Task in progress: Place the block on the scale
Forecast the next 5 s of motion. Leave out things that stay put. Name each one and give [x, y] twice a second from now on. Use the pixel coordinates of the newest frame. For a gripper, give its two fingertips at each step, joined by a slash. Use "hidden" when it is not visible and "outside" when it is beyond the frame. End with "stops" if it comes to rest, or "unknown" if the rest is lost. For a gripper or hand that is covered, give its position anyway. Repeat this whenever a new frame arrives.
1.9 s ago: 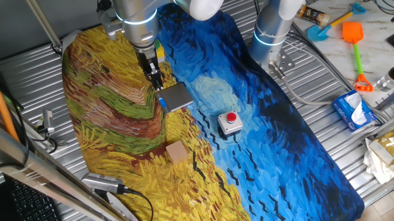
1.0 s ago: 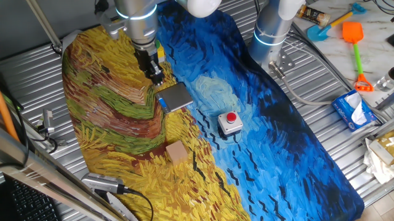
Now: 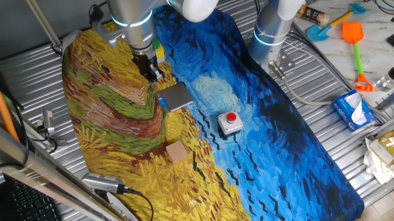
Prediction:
gripper: [152, 83]/[152, 83] [152, 85]/[152, 85] [152, 86]/[152, 86] [149, 92]/[149, 92] stops

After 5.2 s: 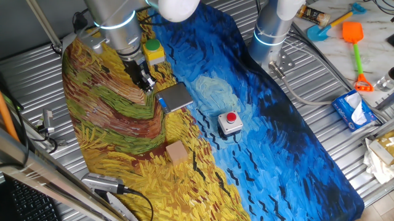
gripper: [148, 93]/[148, 93] [148, 94]/[148, 94] [153, 108]/[151, 106] [165, 130]/[162, 126] [170, 139]/[165, 133] [176, 147]/[163, 132] [179, 152]/[164, 132] [181, 154]/[166, 134] [180, 154]/[168, 137] [181, 155]/[169, 139] [182, 158]/[171, 141]

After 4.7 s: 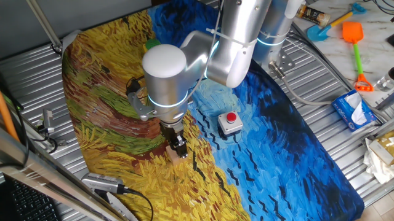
tan wooden block: [177, 153] [177, 153] [177, 153] [177, 153] [177, 153] [177, 153] [177, 153] [177, 153] [176, 153] [173, 148] [172, 141]
gripper: [180, 155]/[169, 139] [183, 159]/[172, 142] [182, 159]/[171, 142] [183, 158]/[171, 142] [183, 158]/[171, 141] [182, 159]/[171, 142] [182, 158]/[171, 142] [183, 161]/[173, 145] [181, 159]/[173, 146] [179, 153]/[171, 141] [178, 144]/[169, 132]

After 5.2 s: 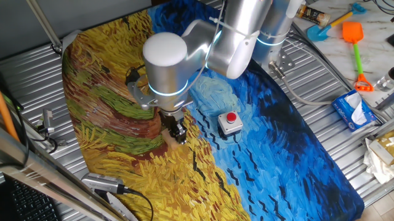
tan wooden block: [172, 138] [175, 130] [176, 124] [177, 119] [178, 114] [178, 110] [179, 107] [179, 106] [179, 103] [179, 101] [179, 99]
gripper: [178, 142]/[169, 131] [181, 135]/[171, 124] [183, 127]/[173, 117] [183, 122]/[173, 112] [184, 118]/[174, 108] [185, 113]/[175, 104] [186, 109]/[175, 100] [186, 107]/[175, 99] [186, 104]/[175, 96] [186, 102]/[175, 95] [185, 100]/[174, 93]

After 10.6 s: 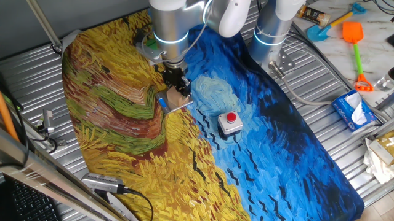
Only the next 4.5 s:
gripper: [183, 98]/[173, 91] [184, 98]/[173, 91] [184, 98]/[173, 91] [184, 100]/[172, 93] [186, 99]/[170, 91] [187, 96]/[171, 87] [188, 94]/[168, 83] [187, 92]/[168, 82] [182, 91]/[167, 82] [173, 98]/[161, 90]

